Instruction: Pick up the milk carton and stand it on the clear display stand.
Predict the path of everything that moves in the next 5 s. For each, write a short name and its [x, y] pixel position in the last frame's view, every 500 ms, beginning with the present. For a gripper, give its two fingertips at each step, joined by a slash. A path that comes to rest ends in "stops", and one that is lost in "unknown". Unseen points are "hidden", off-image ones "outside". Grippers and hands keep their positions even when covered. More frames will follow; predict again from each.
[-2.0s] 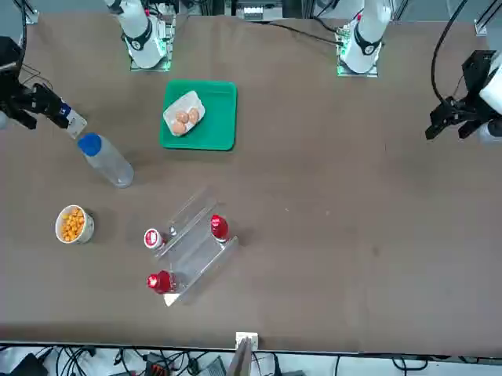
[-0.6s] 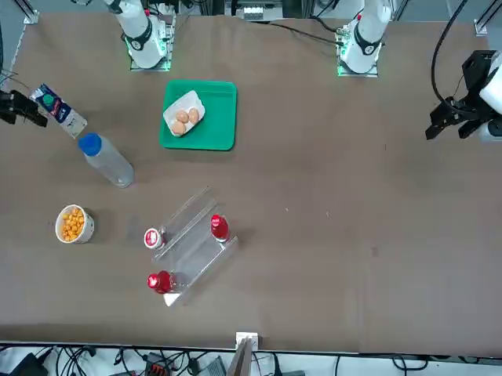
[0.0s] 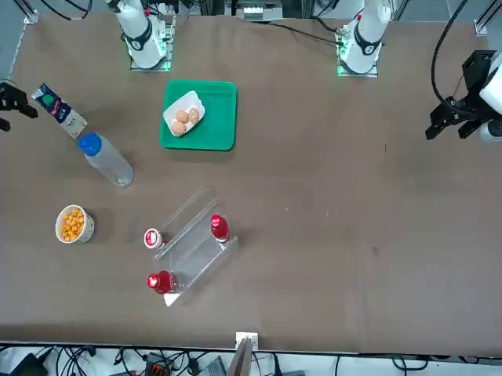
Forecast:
blue and white milk carton: [60, 112] [60, 112] [60, 112] [60, 112] [60, 112] [60, 112] [60, 112] [60, 112] [60, 112] [60, 112] [44, 124]
left gripper: [37, 115]/[9, 128] [45, 106]/[24, 126] [44, 97]/[26, 118] [49, 94]/[32, 115] [56, 94]/[38, 114] [55, 91]/[39, 112] [55, 89]/[40, 110] [57, 89]/[42, 110] [61, 92]/[47, 112] [57, 96]/[49, 110] outside

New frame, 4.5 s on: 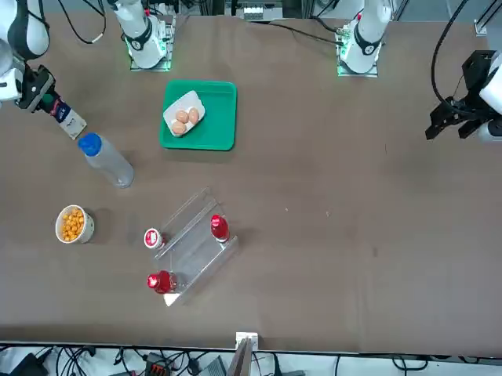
blue and white milk carton: [60, 112] [44, 124] [28, 136] [13, 147] [49, 164] [85, 182] [112, 189] [144, 207] [159, 218] [169, 228] [174, 233]
left gripper: [57, 96]/[49, 110] outside outside outside outside [82, 157]/[61, 175] [108, 165]/[91, 185] [140, 186]/[125, 203] [156, 197]/[142, 214] [166, 207]/[153, 223] [173, 213]/[159, 229]

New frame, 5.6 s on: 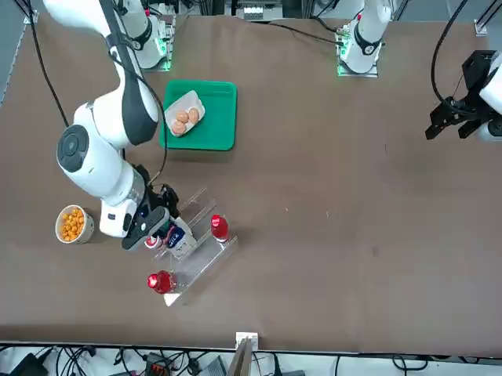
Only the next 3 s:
left gripper: [177, 215]/[161, 233] [178, 221]/[159, 237] [140, 202]/[116, 215] [102, 183]/[73, 193] [64, 164]/[30, 171] [49, 137]/[15, 141] [34, 110]/[0, 111]

